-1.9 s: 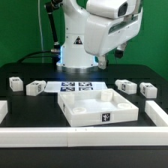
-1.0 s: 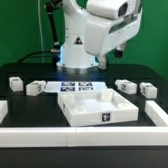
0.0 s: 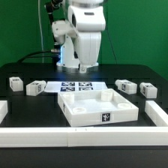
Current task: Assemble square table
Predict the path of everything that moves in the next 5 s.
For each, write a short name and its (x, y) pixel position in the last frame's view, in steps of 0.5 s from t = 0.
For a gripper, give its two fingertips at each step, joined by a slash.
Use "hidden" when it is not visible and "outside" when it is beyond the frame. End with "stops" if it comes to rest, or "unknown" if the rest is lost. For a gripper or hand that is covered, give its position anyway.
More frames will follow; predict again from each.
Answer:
white square tabletop: (97, 107) (97, 107) (97, 107) (96, 107) (95, 107) (93, 107) stops
gripper: (82, 71)/(77, 60) (85, 80)/(80, 68) (84, 86)/(79, 74) (77, 96)/(73, 81) (72, 94)/(69, 83) (69, 91)/(67, 82) (62, 89)/(55, 85) (62, 89)/(54, 85) (76, 92)/(64, 91) (77, 94)/(66, 92) (73, 93)/(71, 92)

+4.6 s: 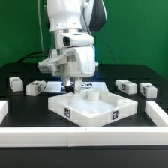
white square tabletop: (93, 107) (93, 107) (94, 108) (99, 110) (119, 117) (121, 117) (123, 118) stops
gripper: (76, 93)/(68, 92) (72, 93)/(72, 93) (73, 93)/(72, 92) (89, 92)/(89, 92) (111, 99)/(111, 99) (114, 100)/(113, 99) (115, 102)/(112, 98) (116, 103)/(111, 97) (123, 94)/(121, 89) (135, 89)/(142, 84) (144, 87)/(161, 82)

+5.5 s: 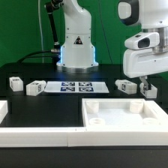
white table leg: (149, 90) (149, 90) (149, 90) (149, 90) (149, 90) (149, 90) (149, 84) (148, 73) (143, 65) (146, 64) (148, 67)
gripper: (151, 89)/outside (143, 86)/(164, 83) (140, 87)/(161, 84) (141, 86)/(161, 84) (141, 90)/(162, 88) (146, 90)/(157, 89) (147, 90)/(156, 89) (144, 68)/(153, 66) (140, 69)/(150, 67) (141, 56)/(152, 53) (141, 61)/(153, 59)

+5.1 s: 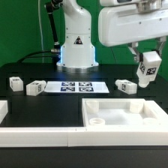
white table leg: (149, 68) (151, 69) (155, 75) (157, 87) (154, 92) (154, 97) (154, 103) (155, 107) (153, 106) stops
gripper: (144, 59)/(156, 56) (143, 59)/(156, 58) (145, 63)/(158, 62) (147, 75)/(160, 74) (145, 81)/(158, 80) (146, 86)/(159, 85) (146, 93)/(159, 92) (147, 96)/(159, 94) (141, 96)/(164, 94) (138, 97)/(166, 93) (140, 93)/outside

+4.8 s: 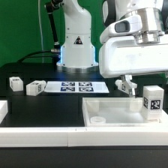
gripper: (139, 96)/(166, 93) (140, 95)/outside (141, 99)/outside (138, 100)/(166, 95) (146, 98)/(160, 97) (147, 98)/(161, 99) (149, 97)/(159, 100) (152, 97)/(161, 100) (144, 95)/outside (144, 99)/outside (148, 100)/outside

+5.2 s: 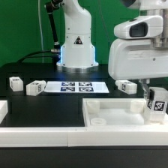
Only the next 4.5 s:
white table leg: (156, 108) (155, 108) (153, 108) (154, 109) (155, 109) (155, 109) (154, 109) (153, 109) (153, 109) (155, 109)
gripper: (151, 99)/outside (150, 99)/(166, 100) (148, 99)/(159, 101) (150, 98)/(159, 102) (140, 98)/outside (137, 100)/outside (144, 101)/outside (147, 100)/(162, 100) (151, 99)/(163, 101) (154, 98)/(162, 102)

